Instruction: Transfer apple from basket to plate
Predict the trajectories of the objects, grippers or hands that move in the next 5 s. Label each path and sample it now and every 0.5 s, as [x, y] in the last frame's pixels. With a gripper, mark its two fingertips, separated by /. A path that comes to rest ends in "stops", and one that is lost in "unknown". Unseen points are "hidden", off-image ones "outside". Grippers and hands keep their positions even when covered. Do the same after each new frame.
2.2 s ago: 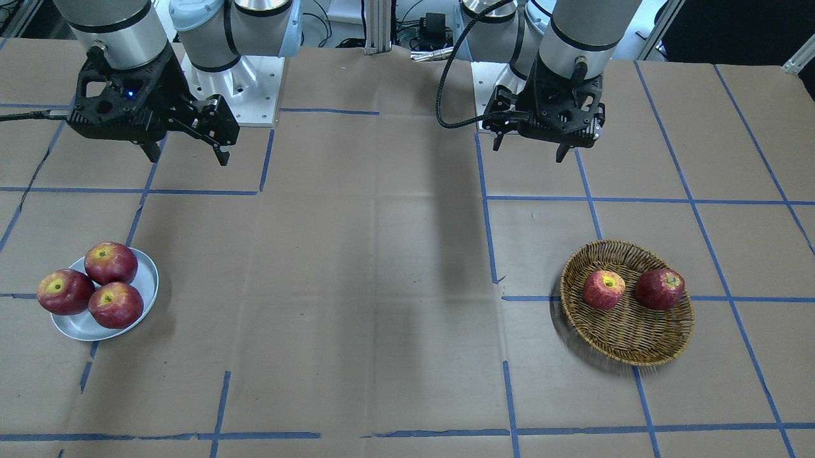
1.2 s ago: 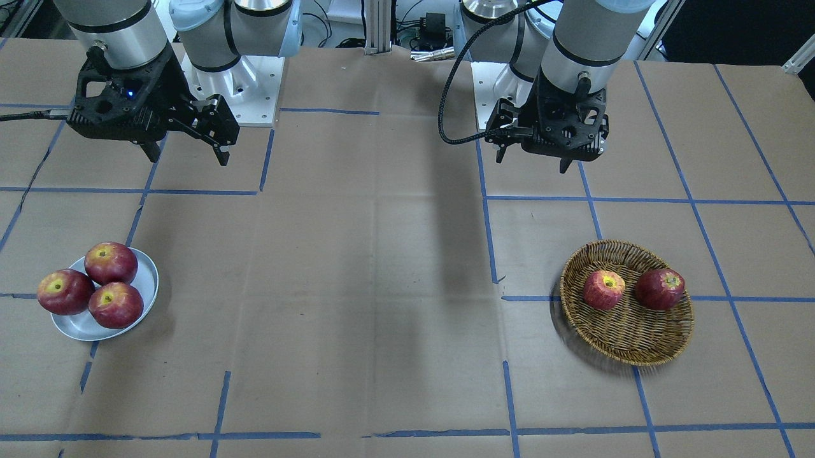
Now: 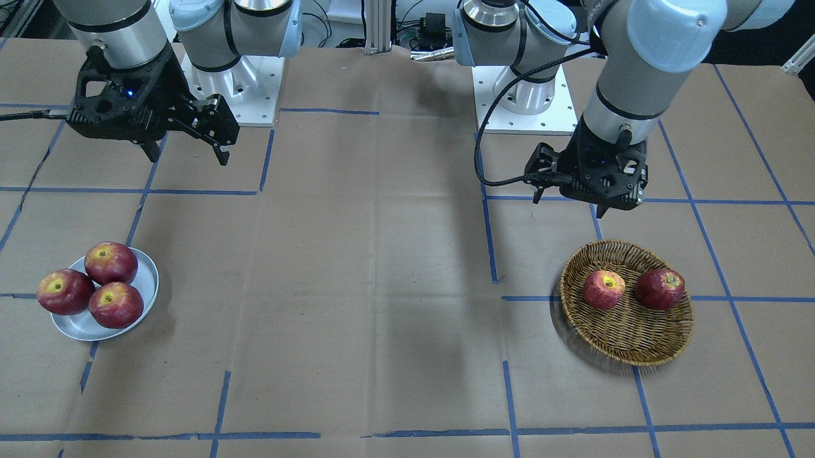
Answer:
red-yellow apple: [604, 290] [604, 290] [604, 290] [604, 290] [602, 290] [591, 293] [579, 295] [569, 298] hidden hidden [371, 304]
robot's left gripper: [594, 213]/[537, 200] [629, 249]/[576, 234] [641, 285]/[592, 270] [640, 299]/[593, 286] [628, 294]/[584, 282] [625, 303]/[584, 292] [606, 306]/[580, 298] [572, 306]/[545, 298] [488, 305]/[459, 300] [408, 314]/[382, 308] [382, 315]/[357, 309]

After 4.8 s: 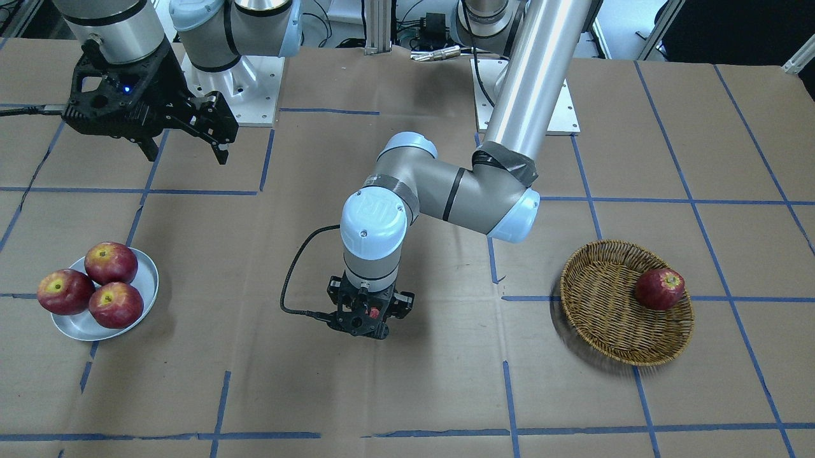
robot's left gripper: [384, 316]/[358, 310] [382, 314]/[357, 308] [385, 309]/[353, 302] [427, 296]/[375, 287] [520, 241]/[460, 237] [542, 180]/[483, 176] [556, 159]/[499, 155] stops
robot's right gripper: [222, 160]/[158, 157] [222, 159]/[159, 157] [223, 160]/[159, 157] [223, 159]/[159, 157] [223, 159]/[159, 157] [222, 160]/[158, 157] [255, 193]/[192, 189] [345, 251]/[287, 247] [387, 296]/[336, 292] [390, 304]/[343, 302] [384, 302]/[346, 300]

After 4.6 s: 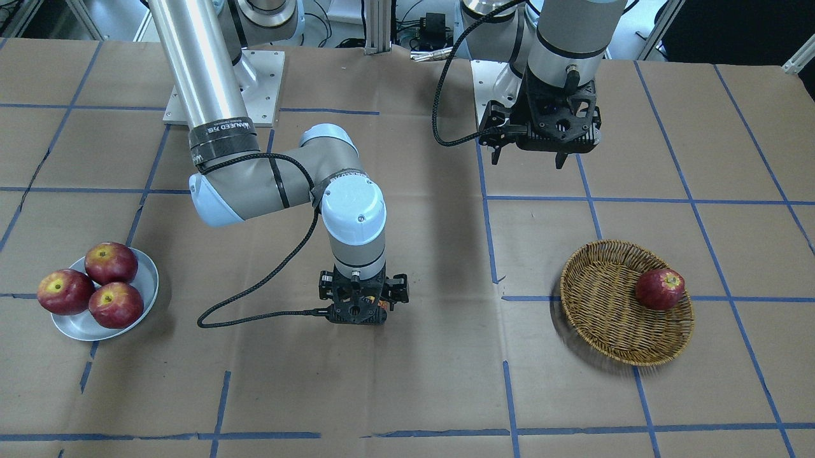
red-yellow apple: [368, 304] [359, 305] [340, 304] [182, 271] [77, 251] [52, 249] [71, 276] stops
robot's right gripper: [390, 304]/[343, 302] [382, 303]/[348, 301] [360, 303]/[331, 301] [210, 267]/[175, 269] [89, 244]/[54, 249] [81, 248]/[47, 252] [96, 272]/[66, 277] [99, 278]/[68, 282] stops

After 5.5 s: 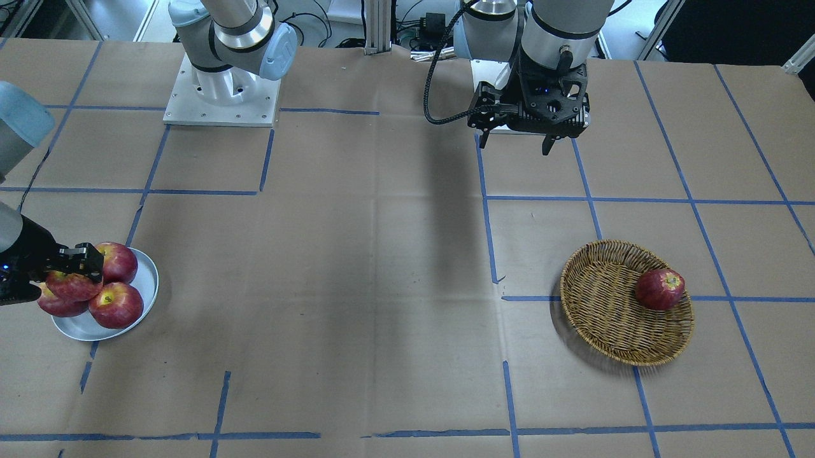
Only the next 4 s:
robot's left gripper: [541, 152]/[484, 145] [532, 147]/[476, 138] [528, 143]/[474, 135] [525, 135]/[472, 127] stops
robot's right gripper: [98, 277]/[67, 281] [97, 259]/[41, 267] [97, 259]/[40, 267] [114, 237]/[53, 244] [125, 224]/[61, 229] [132, 222]/[68, 226] [182, 200]/[119, 200] [213, 182]/[151, 180] [222, 177]/[159, 174]

